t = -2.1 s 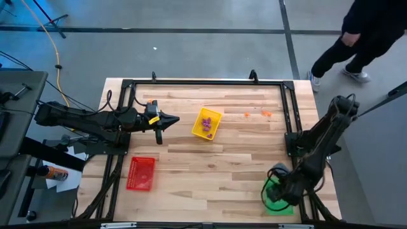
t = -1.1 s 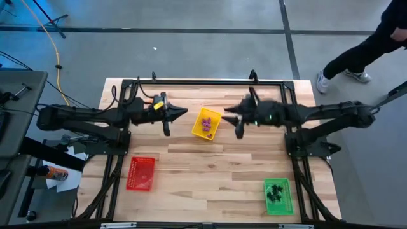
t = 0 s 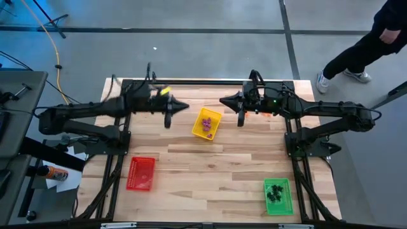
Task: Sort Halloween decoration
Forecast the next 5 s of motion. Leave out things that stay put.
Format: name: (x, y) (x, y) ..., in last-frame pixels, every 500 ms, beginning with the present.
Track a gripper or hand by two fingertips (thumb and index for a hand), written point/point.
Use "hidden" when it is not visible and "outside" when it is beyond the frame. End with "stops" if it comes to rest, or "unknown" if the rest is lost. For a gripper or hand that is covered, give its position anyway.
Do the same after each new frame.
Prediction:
bystander's hand: (381, 38)/(387, 43) (385, 39)/(391, 44) (385, 39)/(392, 44) (388, 39)/(394, 43) (398, 39)/(403, 42) outside outside outside outside outside outside
robot's left gripper: (189, 106)/(189, 106) (154, 96)/(155, 97) (143, 106)/(147, 110) (142, 105)/(147, 109) (145, 106)/(150, 109) (143, 108)/(147, 111) (146, 112)/(146, 112) (159, 98)/(159, 98) (178, 88)/(178, 88) (190, 105)/(190, 105) (189, 110)/(189, 110)
robot's right gripper: (220, 100)/(220, 100) (220, 99)/(220, 99) (217, 103)/(217, 103) (216, 104)/(216, 104) (216, 104)/(216, 104) (216, 105)/(216, 105) (217, 108)/(217, 108) (216, 107)/(216, 107) (214, 104)/(214, 104) (213, 109)/(213, 109) (213, 109)/(213, 109)

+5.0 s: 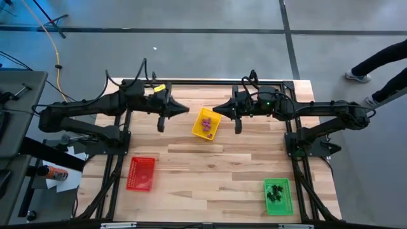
robot's left gripper: (189, 110)/(189, 110) (153, 159)/(153, 159) (144, 176)/(144, 176) (144, 168)/(144, 168) (144, 168)/(143, 173) (169, 135)/(170, 143) (189, 100)/(191, 107) stops
robot's right gripper: (213, 109)/(213, 109) (214, 113)/(214, 113) (214, 114)/(214, 114) (214, 114)/(214, 114) (214, 114)/(214, 114) (214, 114)/(214, 114) (214, 112)/(214, 112) (214, 110)/(214, 110) (235, 88)/(235, 88) (247, 107)/(251, 105) (243, 116)/(249, 115)

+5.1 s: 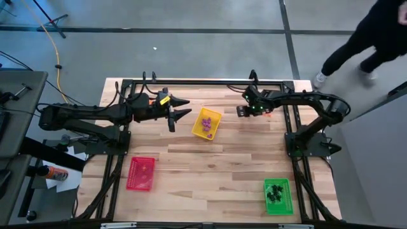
small orange pumpkin decoration: hidden (247, 114) hidden hidden hidden hidden hidden hidden (162, 162) (153, 164) (144, 165)
bystander's hand: (399, 20)/(404, 24) (400, 62)/(405, 67) outside outside outside outside outside outside outside outside outside
robot's left gripper: (190, 102)/(192, 109) (190, 102)/(192, 109) (189, 102)/(191, 109) (186, 95)/(188, 102) (188, 99)/(188, 106) (189, 106)/(188, 113) (189, 107)/(188, 113) (187, 108)/(186, 114) (165, 107)/(161, 114) stops
robot's right gripper: (244, 115)/(249, 114) (245, 111)/(251, 111) (246, 115)/(250, 115) (242, 108)/(242, 108) (217, 100)/(217, 100) (212, 112)/(212, 112) (212, 113)/(212, 113) (194, 141)/(194, 141) (154, 168)/(154, 167) (144, 169)/(144, 169) (145, 172)/(146, 164)

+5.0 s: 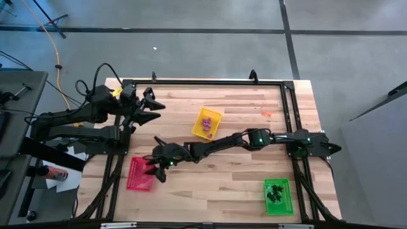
small orange pumpkin decoration: hidden hidden hidden hidden hidden hidden hidden hidden (150, 104) hidden (141, 109)
robot's left gripper: (165, 107)/(161, 114) (165, 101)/(162, 108) (165, 97)/(162, 104) (172, 100)/(170, 107) (182, 109)/(181, 116) (188, 112)/(187, 118) (171, 91)/(176, 94) (153, 96)/(158, 97) (149, 98)/(152, 100) stops
robot's right gripper: (145, 172)/(146, 164) (175, 158)/(173, 149) (220, 164)/(218, 156) (220, 139)/(220, 129) (219, 125)/(221, 115) (216, 120)/(219, 109) (217, 119)/(220, 108) stops

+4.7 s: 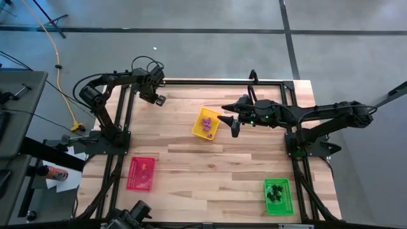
small orange pumpkin decoration: hidden (149, 102) (149, 102) (149, 102) (149, 103) (151, 120) (151, 124) hidden hidden hidden hidden
robot's left gripper: (148, 102)/(151, 103) (150, 100)/(150, 100) (149, 99)/(151, 100) (148, 99)/(152, 101) (149, 101)/(150, 102) (156, 97)/(156, 97) (154, 100)/(154, 100) (149, 117)/(153, 121) (146, 122)/(150, 127) (151, 119)/(155, 124) (152, 120)/(157, 126)

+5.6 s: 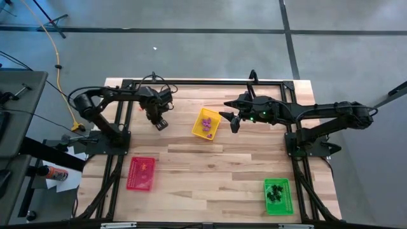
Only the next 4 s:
small orange pumpkin decoration: hidden (155, 117) hidden hidden hidden hidden hidden (184, 105) (184, 106)
robot's left gripper: (155, 123)/(156, 124) (164, 109)/(164, 109) (150, 113)/(153, 116) (151, 116)/(156, 121) (153, 116)/(157, 121) (156, 119)/(157, 119) (164, 109)/(164, 109) (183, 100)/(183, 100) (185, 108)/(185, 108)
robot's right gripper: (219, 112)/(224, 104) (220, 113)/(225, 104) (220, 114)/(224, 105) (220, 114)/(224, 106) (220, 114)/(224, 106) (220, 114)/(224, 106) (220, 114)/(224, 106) (213, 113)/(215, 103) (213, 115)/(214, 104)

